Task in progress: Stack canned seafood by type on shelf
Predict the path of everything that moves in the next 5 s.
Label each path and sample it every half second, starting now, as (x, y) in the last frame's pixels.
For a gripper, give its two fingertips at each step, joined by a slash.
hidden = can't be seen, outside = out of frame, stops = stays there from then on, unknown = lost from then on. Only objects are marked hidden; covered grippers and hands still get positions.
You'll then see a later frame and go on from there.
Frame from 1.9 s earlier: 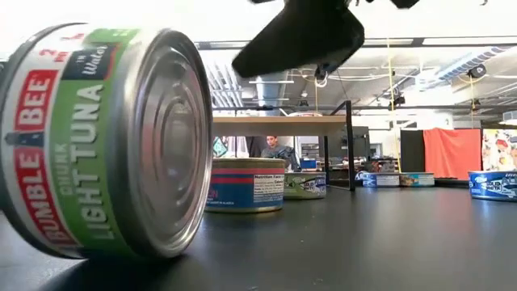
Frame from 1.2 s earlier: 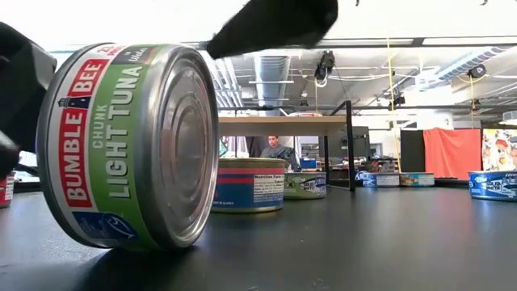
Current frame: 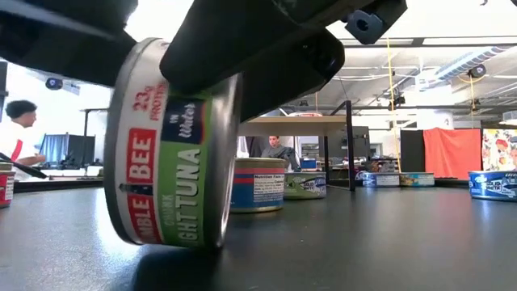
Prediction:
green Bumble Bee tuna can: (172, 145) (177, 224) (181, 224) (225, 224) (232, 224) (240, 224) (240, 218) (229, 205) (229, 173) (272, 69) (298, 21)
left gripper: (139, 49)/(141, 87) (215, 63)/(204, 83) (116, 109)/(107, 101) (131, 271)/(141, 186) (152, 275)/(152, 187) (173, 280)/(163, 189) (160, 270)/(160, 186) (94, 239)/(135, 176) (52, 199)/(119, 164) (99, 121)/(143, 145) (131, 73)/(154, 125)
right gripper: (166, 73)/(230, 121) (245, 132)/(222, 107) (343, 99)/(347, 96) (376, 184)/(311, 174) (333, 197)/(299, 175) (291, 209)/(286, 177) (252, 215)/(271, 178) (219, 210)/(250, 178) (205, 186)/(240, 159) (266, 81)/(271, 65) (300, 25)/(295, 24)

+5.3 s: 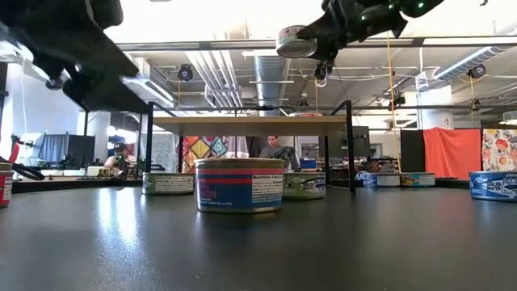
green Bumble Bee tuna can: (296, 42) (303, 85) (304, 93) (305, 101) (305, 105) (304, 106) (303, 107) (302, 107) (303, 107) (307, 107) (309, 107)
left gripper: (137, 71)/(151, 111) (186, 23)/(185, 60) (225, 39)/(224, 65) (263, 55)/(262, 71) (288, 70)/(284, 79) (303, 84)/(293, 90) (312, 96)/(298, 99) (309, 98)/(296, 102) stops
right gripper: (296, 35)/(303, 49) (302, 81)/(305, 89) (305, 90)/(308, 96) (308, 100)/(311, 104) (308, 104)/(312, 107) (307, 105)/(311, 108) (306, 106)/(311, 108) (305, 107)/(310, 109) (304, 108)/(309, 110) (308, 108)/(315, 110) (309, 109)/(316, 110)

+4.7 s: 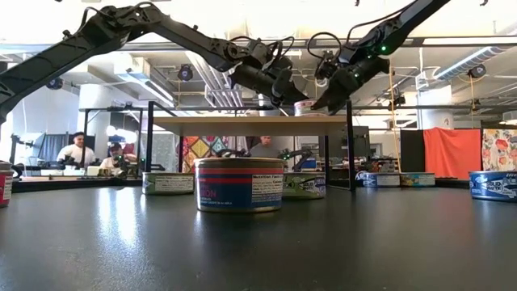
green Bumble Bee tuna can: (309, 107) (309, 107) (301, 109) (294, 106) (294, 106) (292, 106) stops
green Bumble Bee tuna can: (311, 120) (311, 120) (307, 120) (296, 120) (296, 120) (293, 120) stops
left gripper: (309, 99)/(297, 103) (306, 98)/(296, 102) (296, 100)/(288, 103) (291, 87)/(286, 89) (276, 113)/(273, 114) (276, 109)/(273, 110) (274, 108)/(271, 109) stops
right gripper: (310, 108)/(318, 110) (309, 109)/(315, 110) (315, 109)/(318, 112) (314, 99)/(317, 103) (311, 103)/(314, 107) (310, 109)/(314, 112) (309, 107)/(314, 109) (310, 107)/(315, 108) (310, 107)/(314, 108) (307, 105)/(312, 107) (305, 104)/(309, 106)

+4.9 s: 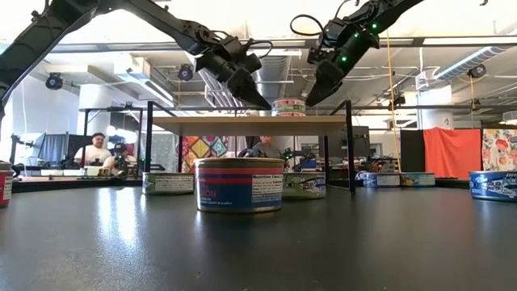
green Bumble Bee tuna can: (288, 106) (288, 106) (290, 106) (291, 106) (291, 106) (292, 106) (296, 106) (298, 106) stops
green Bumble Bee tuna can: (290, 120) (290, 120) (291, 120) (292, 120) (292, 120) (294, 120) (297, 120) (299, 120) stops
left gripper: (271, 108)/(269, 108) (271, 108)/(269, 108) (273, 111)/(270, 111) (274, 110)/(271, 110) (273, 108)/(271, 108) (275, 110)/(272, 110) (275, 109)/(272, 110) (269, 102)/(266, 103) (262, 94)/(259, 95) (245, 71)/(240, 73) (214, 35)/(207, 38)
right gripper: (305, 104)/(309, 106) (305, 104)/(309, 105) (306, 105)/(309, 107) (309, 106)/(312, 108) (304, 100)/(307, 102) (294, 95)/(299, 98) (297, 97)/(302, 100) (298, 91)/(305, 94) (299, 86)/(308, 88) (308, 65)/(317, 66) (331, 42)/(339, 41)

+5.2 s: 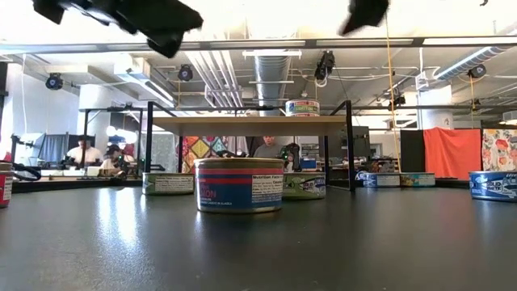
teal skipjack tuna can: hidden hidden hidden hidden hidden hidden hidden (511, 204) (513, 205) (513, 205) (483, 201)
left gripper: (202, 20)/(194, 24) outside outside (415, 8)/(358, 38) (515, 59)/(446, 108) (515, 155)/(497, 140) (485, 208)/(479, 188) (432, 230)/(416, 245) (442, 222)/(425, 236) (515, 259)/(509, 263) (482, 197)/(465, 209)

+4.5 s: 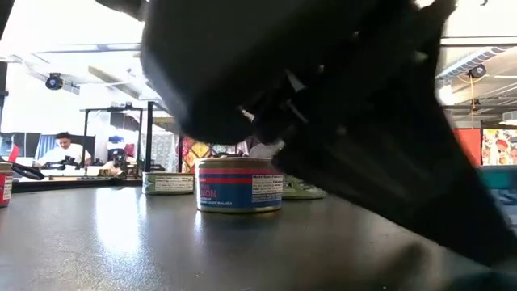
teal skipjack tuna can: (513, 205) (483, 201) (452, 198) (429, 196) (441, 201) (465, 199) (405, 154) (337, 76) (307, 71) (303, 93) (300, 107)
blue pink salmon can: (239, 185) (239, 185) (239, 185) (239, 185) (243, 185) (257, 185) stops
left gripper: (515, 259)/(509, 263) (482, 197)/(465, 209) (448, 135)/(421, 156) (406, 103)/(377, 126) (359, 181)/(351, 185) (383, 204)/(375, 208) (319, 154)/(310, 157) (253, 68)/(250, 78) (262, 45)/(262, 59) (284, 57)/(282, 70) (308, 78)/(305, 87)
right gripper: outside outside outside (430, 210)/(423, 183) (452, 218)/(427, 187) (502, 216)/(449, 184) (423, 167)/(405, 143) (339, 76)/(340, 75) (306, 71)/(313, 73) (302, 95)/(310, 94) (300, 110)/(307, 107)

